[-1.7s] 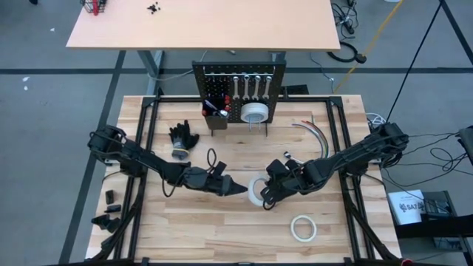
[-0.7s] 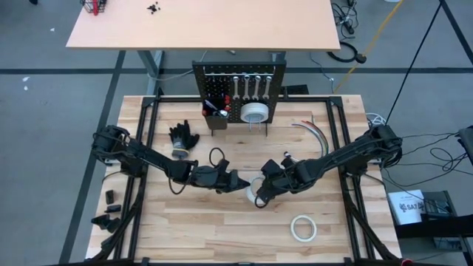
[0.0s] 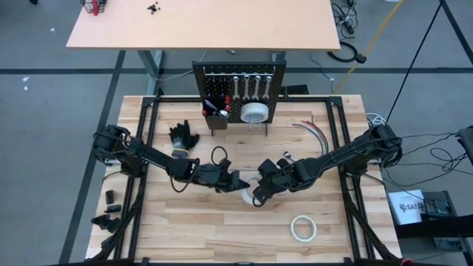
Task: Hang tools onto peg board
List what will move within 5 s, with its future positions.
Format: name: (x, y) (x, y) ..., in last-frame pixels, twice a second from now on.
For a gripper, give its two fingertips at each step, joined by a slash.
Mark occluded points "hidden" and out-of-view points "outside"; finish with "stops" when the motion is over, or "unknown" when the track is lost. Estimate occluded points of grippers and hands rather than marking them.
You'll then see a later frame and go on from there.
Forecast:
white tape roll: (255, 190) (254, 189) (253, 188) (253, 183) (253, 177) (257, 168) (260, 151) (257, 137) (256, 134) (255, 131) (254, 129)
robot's left gripper: (245, 187)/(250, 186) (246, 185)/(248, 185) (246, 184)/(247, 184) (245, 177)/(244, 179) (245, 170)/(245, 173) (244, 173)/(244, 177) (226, 166)/(227, 171) stops
robot's right gripper: (259, 181)/(261, 179) (258, 179)/(261, 177) (265, 185)/(271, 174) (271, 180)/(273, 166) (261, 179)/(263, 168) (262, 175)/(263, 171) (270, 158)/(270, 155) (262, 139)/(263, 137) (263, 130)/(264, 128) (264, 128)/(266, 124) (266, 130)/(269, 124)

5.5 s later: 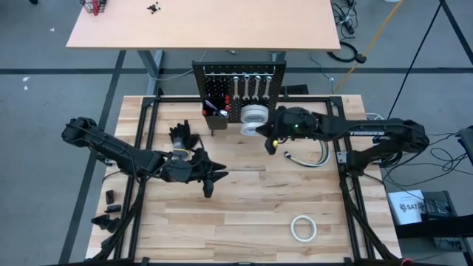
robot's left gripper: (226, 167)/(229, 173) (226, 166)/(228, 172) (226, 166)/(228, 172) (226, 167)/(228, 172) (226, 167)/(228, 173) (226, 169)/(228, 176) (226, 172)/(227, 178) (225, 171)/(227, 177) (226, 173)/(228, 179) (235, 180)/(236, 186) (238, 177)/(240, 183)
robot's right gripper: (256, 130)/(257, 128) (255, 131)/(255, 131) (254, 122)/(254, 122) (255, 119)/(255, 119) (262, 139)/(262, 139) (260, 126)/(260, 126) (259, 118)/(259, 118) (258, 128)/(258, 128) (280, 199)/(280, 199) (307, 228)/(309, 227) (308, 228)/(316, 225)

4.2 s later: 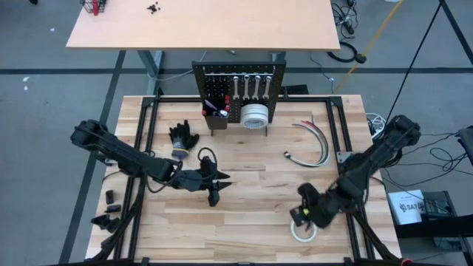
white tape roll: (303, 228) (303, 229) (303, 230) (301, 228) (269, 207) (250, 193) (251, 194) (249, 194) (248, 191) (246, 188) (245, 188)
robot's left gripper: (230, 176)/(231, 182) (236, 177)/(238, 183) (238, 177)/(240, 183) (239, 175)/(240, 180) (239, 179)/(242, 180) (238, 186)/(241, 187) (239, 190)/(242, 191) (238, 191)/(241, 192) (236, 188)/(241, 189) (238, 186)/(240, 186) (236, 185)/(238, 186)
robot's right gripper: (295, 216)/(295, 216) (308, 228)/(313, 226) (311, 229)/(316, 227) (309, 222)/(311, 221) (277, 198)/(279, 197) (253, 183)/(254, 182) (253, 182)/(254, 181) (253, 185)/(254, 184) (252, 182)/(253, 181) (252, 180)/(253, 179) (250, 186)/(255, 181)

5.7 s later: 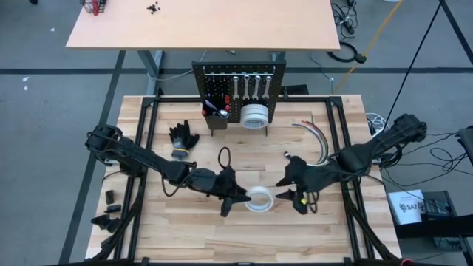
white tape roll: (259, 199) (253, 182) (249, 169) (250, 170) (250, 163) (250, 155) (250, 147) (253, 152) stops
robot's left gripper: (250, 195)/(250, 198) (248, 185)/(248, 187) (239, 167)/(240, 170) (240, 168)/(241, 171) (240, 169)/(241, 172) (231, 169)/(231, 173) (241, 147)/(242, 150) (246, 153)/(246, 156) stops
robot's right gripper: (276, 196)/(276, 186) (286, 187)/(287, 176) (285, 187)/(286, 178) (281, 195)/(279, 186) (278, 198)/(275, 188) (266, 187)/(265, 178) (268, 173)/(268, 164) (268, 157)/(268, 149) (264, 158)/(264, 150) (269, 150)/(269, 142) (269, 149)/(270, 141)

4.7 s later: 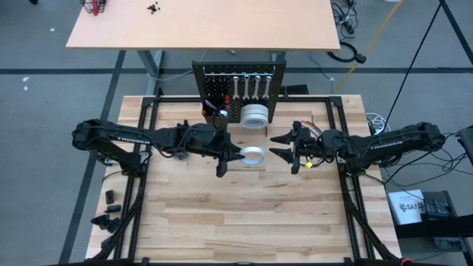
white tape roll: (252, 156) (254, 156) (253, 154) (253, 154) (253, 154) (254, 153) (254, 153) (254, 151) (255, 147) (259, 138) (258, 134)
robot's left gripper: (244, 153)/(244, 156) (246, 153)/(246, 156) (246, 151)/(246, 155) (245, 151)/(245, 154) (246, 150)/(246, 153) (246, 150)/(246, 153) (246, 150)/(246, 153) (246, 149)/(246, 154) (240, 143)/(241, 153) (230, 144)/(230, 156) (226, 146)/(228, 158)
robot's right gripper: (269, 149)/(270, 140) (268, 151)/(269, 142) (266, 156)/(266, 148) (267, 156)/(267, 148) (266, 156)/(266, 148) (264, 157)/(264, 149) (262, 157)/(262, 151) (262, 153)/(262, 150) (264, 148)/(264, 145) (267, 140)/(268, 137) (266, 136)/(266, 133)

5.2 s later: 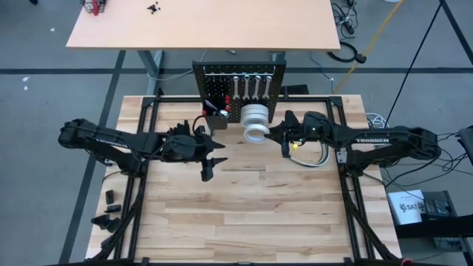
white tape roll: (256, 134) (256, 130) (254, 132) (254, 131) (254, 131) (254, 131) (254, 131) (254, 131) (254, 130) (254, 127) (254, 124)
robot's right gripper: (264, 134)/(265, 131) (262, 131)/(263, 128) (262, 132)/(265, 126) (262, 131)/(265, 126) (267, 132)/(269, 126) (269, 123)/(271, 117) (261, 128)/(261, 128) (252, 130)/(252, 129) (254, 128)/(254, 128) (255, 123)/(255, 123) (255, 119)/(255, 119)

